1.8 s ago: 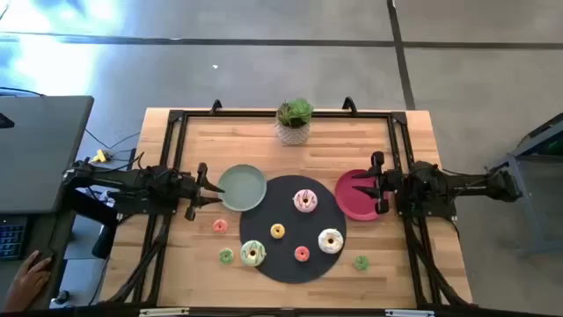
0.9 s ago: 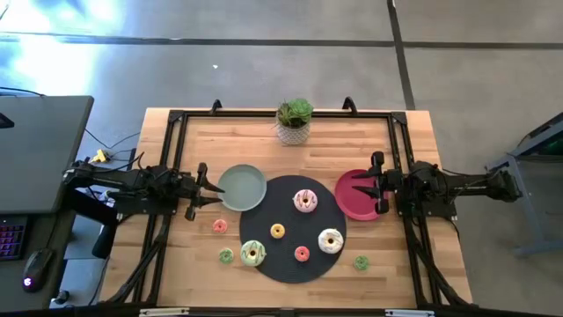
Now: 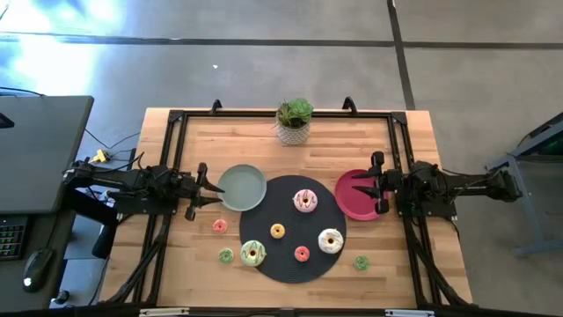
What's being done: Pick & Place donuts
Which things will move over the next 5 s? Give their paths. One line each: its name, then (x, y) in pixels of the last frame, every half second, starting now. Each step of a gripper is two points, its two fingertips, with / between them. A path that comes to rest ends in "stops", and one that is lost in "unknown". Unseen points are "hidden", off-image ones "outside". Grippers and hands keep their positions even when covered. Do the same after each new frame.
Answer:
robot's left gripper: (224, 193)/(223, 199) (224, 193)/(223, 199) (224, 193)/(223, 199) (224, 193)/(223, 199) (224, 193)/(223, 199) (224, 193)/(223, 199) (225, 192)/(223, 199) (225, 192)/(223, 199) (225, 191)/(224, 198) (224, 183)/(223, 190) (223, 179)/(222, 186)

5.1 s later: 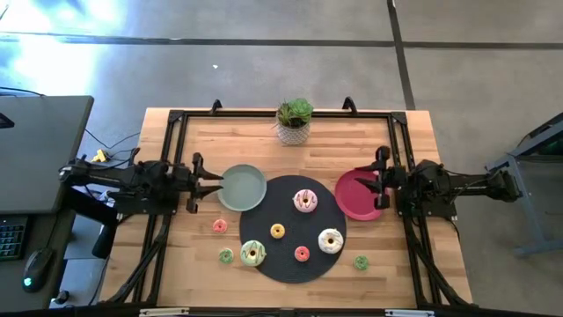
large pink striped donut: (305, 201) (305, 201) (305, 201) (305, 201) (305, 201) (306, 201) (331, 180) (346, 184) (361, 187) stops
robot's left gripper: (224, 179)/(223, 187) (224, 169)/(225, 185) stops
robot's right gripper: (355, 178)/(355, 170) (351, 175)/(353, 162) (323, 189)/(323, 175) (308, 211)/(305, 198) (309, 212)/(306, 201) (307, 209)/(307, 206) (331, 186)/(331, 185) (356, 185)/(356, 185) (356, 191)/(358, 189) (349, 194)/(352, 186) (327, 227)/(326, 217)

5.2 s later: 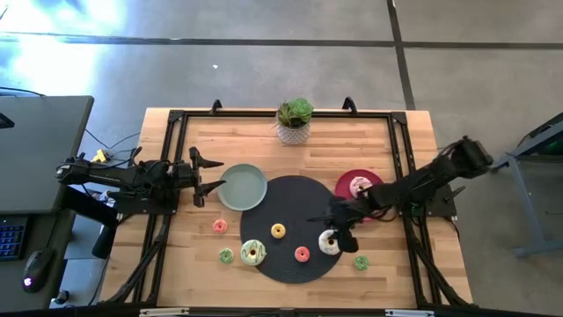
large white sprinkled donut: (331, 242) (330, 241) (330, 240) hidden (371, 198) (369, 199) (368, 201) stops
robot's left gripper: (224, 165)/(226, 181) (224, 165)/(226, 181) (224, 165)/(226, 181) (224, 165)/(226, 181) (224, 166)/(226, 181) (224, 166)/(226, 181) (224, 166)/(226, 181) (224, 166)/(226, 181) (224, 165)/(226, 181) (224, 166)/(226, 181) (238, 176)/(237, 192)
robot's right gripper: (328, 240)/(326, 231) (328, 237)/(326, 230) (328, 233)/(328, 232) (367, 190)/(367, 188) (373, 194)/(374, 192) (369, 196)/(372, 190) (368, 201)/(373, 192) (368, 203)/(373, 194) (364, 200)/(369, 190) (330, 201)/(331, 189) (320, 204)/(320, 192)

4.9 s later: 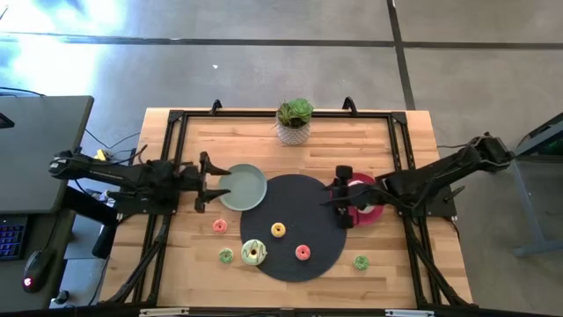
large green striped donut: (253, 252) (253, 252) (253, 252) (253, 252) (255, 254) (276, 238) (295, 211) (296, 208) (298, 205) (301, 201) (305, 196)
robot's left gripper: (232, 174)/(232, 190) (258, 205)/(253, 219) (262, 234)/(256, 244) (259, 236)/(255, 246) (260, 241)/(257, 248) (277, 234)/(277, 234) (295, 198)/(294, 199) (299, 194)/(299, 195) (298, 195)/(298, 196) (299, 193)/(298, 194) (301, 186)/(300, 194)
robot's right gripper: (320, 204)/(320, 192) (320, 204)/(320, 191) (320, 205)/(320, 193) (320, 206)/(320, 194) (317, 210)/(313, 198) (316, 214)/(311, 203) (314, 205)/(310, 196) (310, 208)/(305, 199) (301, 204)/(298, 200) stops

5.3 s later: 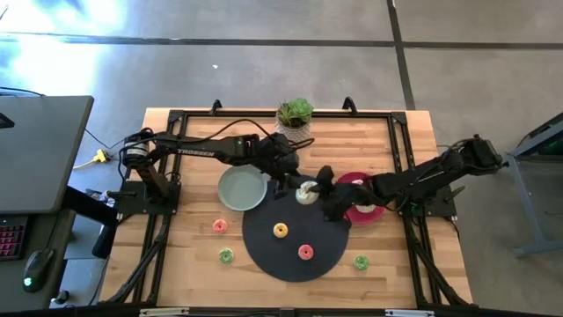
large green striped donut: (307, 193) (331, 196) (355, 200) (353, 200) (348, 204) (347, 200) (344, 196) (339, 191) stops
robot's left gripper: (300, 176)/(300, 186) (299, 177)/(298, 187) (300, 177)/(299, 187) (300, 174)/(300, 184) (300, 174)/(300, 184) (300, 174)/(300, 184) (300, 173)/(301, 183) (299, 173)/(300, 183) (281, 168)/(281, 176) (245, 156)/(246, 163) (234, 164)/(235, 170)
robot's right gripper: (311, 193)/(309, 190) (335, 190)/(334, 189) (356, 198)/(355, 197) (353, 198)/(352, 197) (350, 203)/(348, 201) (352, 199)/(348, 195) (354, 202)/(347, 196) (344, 199)/(341, 193) (335, 215)/(335, 214) (316, 237)/(312, 226) (310, 255)/(303, 243)

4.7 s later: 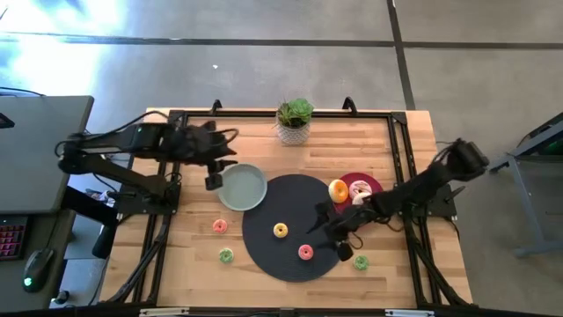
small red donut: (305, 252) (306, 254) (304, 254) (300, 249) (266, 188) (261, 184) (258, 180) (257, 178) (247, 191) stops
robot's left gripper: (236, 154)/(237, 160) (234, 167)/(235, 173) (234, 167)/(235, 173) (234, 167)/(235, 173) (237, 165)/(238, 171) (236, 167)/(237, 173) (236, 167)/(237, 173) (233, 169)/(234, 175) (233, 169)/(234, 175) (220, 197)/(220, 203) (217, 213)/(218, 219)
robot's right gripper: (312, 249)/(306, 236) (310, 258)/(303, 246) (308, 260)/(303, 251) (303, 254)/(301, 252) (266, 194)/(266, 193) (256, 182)/(257, 181) (258, 183)/(258, 181) (257, 183)/(259, 175) (255, 184)/(256, 176) (267, 201)/(264, 194) (276, 215)/(272, 204)

